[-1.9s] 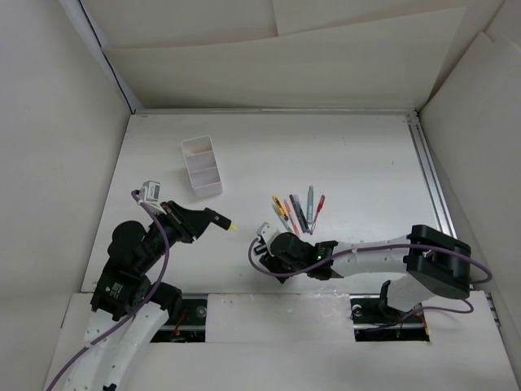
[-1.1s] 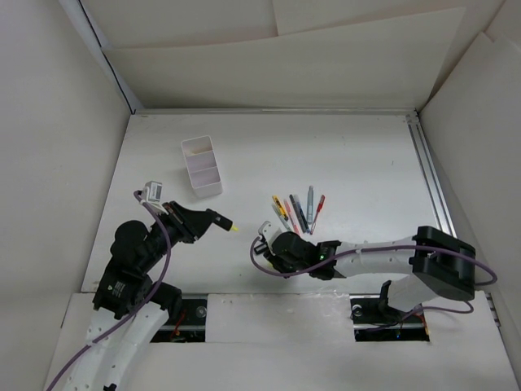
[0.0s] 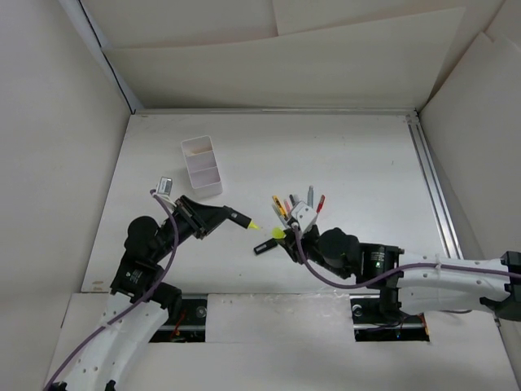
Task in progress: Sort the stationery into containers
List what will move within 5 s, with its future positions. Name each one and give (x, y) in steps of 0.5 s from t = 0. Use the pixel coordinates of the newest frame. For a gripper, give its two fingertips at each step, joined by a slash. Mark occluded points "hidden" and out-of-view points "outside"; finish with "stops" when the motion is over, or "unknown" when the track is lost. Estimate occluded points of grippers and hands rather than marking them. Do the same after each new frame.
black highlighter with yellow tip: (239, 218) (239, 214) (237, 213) (238, 215) (240, 218) (240, 218) (239, 218) (239, 217) (238, 215) (236, 210) (232, 206)
yellow highlighter cap: (278, 234) (273, 229) (262, 228) (259, 227) (256, 226) (254, 227) (254, 227) (256, 226) (256, 222) (252, 217) (249, 216)
left gripper: (230, 210)/(228, 216) (230, 206)/(227, 213) (229, 205)/(226, 212) (231, 208)/(228, 214) (233, 210)/(230, 216) (233, 211)/(230, 217) (232, 211)/(229, 217) (231, 210)/(228, 216) (230, 208)/(227, 214) (227, 203)/(224, 210) (224, 199)/(222, 206)
right gripper: (282, 231)/(278, 240) (278, 226)/(274, 236) (267, 223)/(263, 235) (264, 223)/(261, 234) (262, 223)/(259, 234) (260, 223)/(257, 234) (260, 224)/(256, 234) (261, 222)/(257, 233) (262, 218)/(257, 229) (258, 213)/(253, 225) (253, 211)/(248, 223)

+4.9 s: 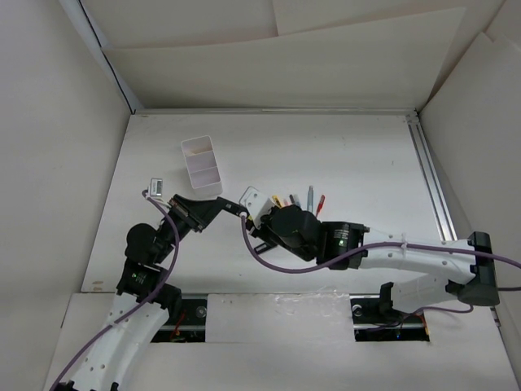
black highlighter with yellow tip: (233, 207) (230, 203) (231, 202) (231, 201) (229, 198) (227, 195) (230, 196) (233, 198) (237, 202) (240, 207) (243, 210)
yellow highlighter cap: (249, 216) hidden hidden (249, 205) (247, 202) (245, 198) (248, 199) (252, 200) (257, 204) (261, 208) (264, 212)
left gripper: (225, 200)/(222, 207) (223, 196)/(221, 203) (223, 196)/(220, 203) (221, 196)/(219, 203) (219, 193)/(218, 200) (218, 190)/(216, 198) (220, 192)/(219, 199) (223, 195)/(223, 201) (226, 199)/(226, 205) (230, 203)/(229, 210) (233, 206)/(233, 213)
right gripper: (254, 212)/(249, 224) (251, 208)/(247, 220) (252, 206)/(248, 218) (256, 202)/(252, 213) (253, 198)/(250, 210) (251, 194)/(248, 207) (254, 194)/(251, 207) (258, 195)/(255, 208) (263, 199)/(259, 211) (267, 203)/(262, 216) (271, 207)/(265, 219)

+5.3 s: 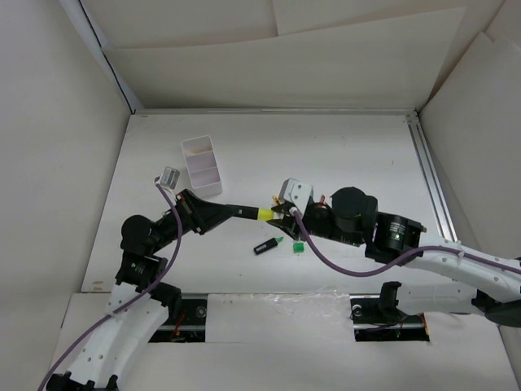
black highlighter with yellow tip: (245, 212) (242, 207) (243, 208) (247, 214) (229, 173) (208, 142) (204, 144) (200, 145) (195, 147) stops
yellow highlighter cap: (265, 214) (262, 207) (261, 204) (262, 204) (240, 162) (212, 134) (208, 137) (205, 140) (201, 143) hidden hidden
left gripper: (235, 208)/(234, 214) (233, 205)/(233, 211) (235, 208)/(236, 214) (241, 216)/(244, 221) (224, 175)/(228, 181) (203, 144)/(208, 148) (201, 144)/(205, 148) (199, 143)/(203, 148) (198, 143)/(201, 147) (201, 145)/(204, 150) (208, 154)/(210, 159)
right gripper: (273, 209)/(267, 222) (267, 201)/(263, 214) (259, 194)/(254, 212) (262, 182)/(249, 214) (293, 192)/(273, 222) (316, 212)/(292, 237) (316, 216)/(293, 240) (316, 219)/(293, 244) (316, 221)/(294, 248) stops

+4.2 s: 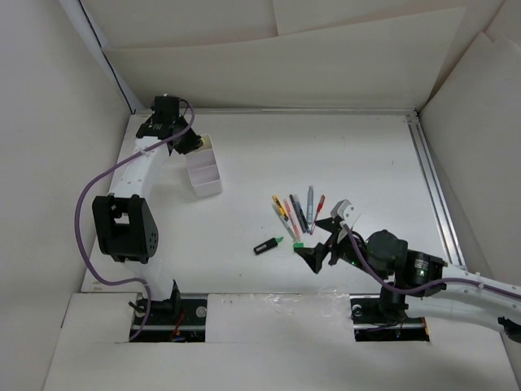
left gripper: (198, 141)/(201, 146) (205, 150)/(207, 155) (212, 158)/(213, 163) (219, 167)/(220, 172) (226, 175)/(226, 181) (233, 184)/(232, 190) (240, 193)/(238, 198) (247, 201)/(244, 207) (254, 210)/(250, 216) (261, 218)/(257, 225) (268, 227)/(263, 233)
right gripper: (315, 222)/(294, 248) (315, 223)/(295, 248) (315, 224)/(296, 248) (316, 226)/(297, 248) (316, 227)/(298, 248) (316, 228)/(299, 247) (316, 230)/(300, 247) (316, 231)/(301, 247) stops

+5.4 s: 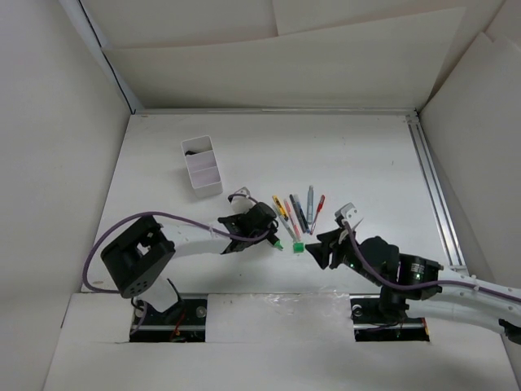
black highlighter with green tip: (272, 239) (271, 241) (270, 243) (269, 246) (268, 248) hidden hidden (274, 242) (272, 246) stops
left gripper: (273, 233)/(267, 239) (270, 231)/(264, 238) (266, 230)/(262, 237) (263, 229)/(259, 236) (257, 225)/(253, 232) (242, 218)/(239, 224) (238, 221)/(235, 226) (240, 228)/(237, 233) (251, 233)/(248, 237) (260, 233)/(257, 237) (263, 234)/(260, 240)
right gripper: (317, 236)/(305, 246) (312, 239)/(300, 249) (307, 241)/(295, 251) (302, 243)/(290, 254) (293, 246)/(285, 261) (260, 250)/(268, 279) (257, 249)/(269, 260) (267, 247)/(277, 250) (273, 249)/(274, 255) (277, 250)/(272, 260) (278, 248)/(272, 259)

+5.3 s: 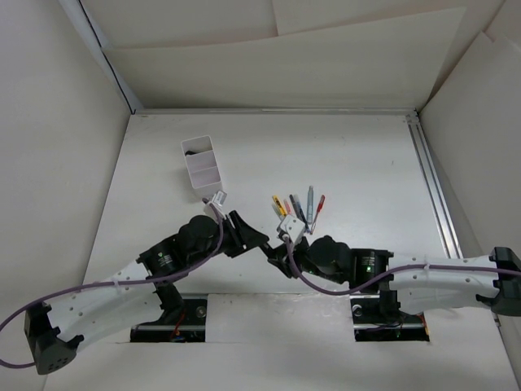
black highlighter with green tip: (269, 253) (264, 250) (258, 245) (257, 243) (258, 243) (258, 243) (257, 242) (254, 240) (248, 238) stops
green highlighter cap: hidden hidden hidden hidden (299, 253) (298, 261) (297, 265) (296, 267) (291, 270) (287, 270) (284, 267)
left gripper: (269, 237)/(264, 245) (263, 237)/(257, 246) (257, 232)/(251, 241) (256, 230)/(249, 239) (257, 230)/(250, 239) (257, 230)/(251, 239) (256, 229)/(250, 239) (253, 227)/(246, 237) (245, 225)/(239, 235) stops
right gripper: (275, 249)/(269, 260) (278, 242)/(264, 264) (292, 238)/(293, 262) (297, 239)/(303, 260) (299, 242)/(304, 259) (297, 252)/(302, 267) (294, 248)/(302, 274) (286, 250)/(298, 279) (279, 259)/(292, 277) (280, 262)/(290, 274) (281, 259)/(286, 274)

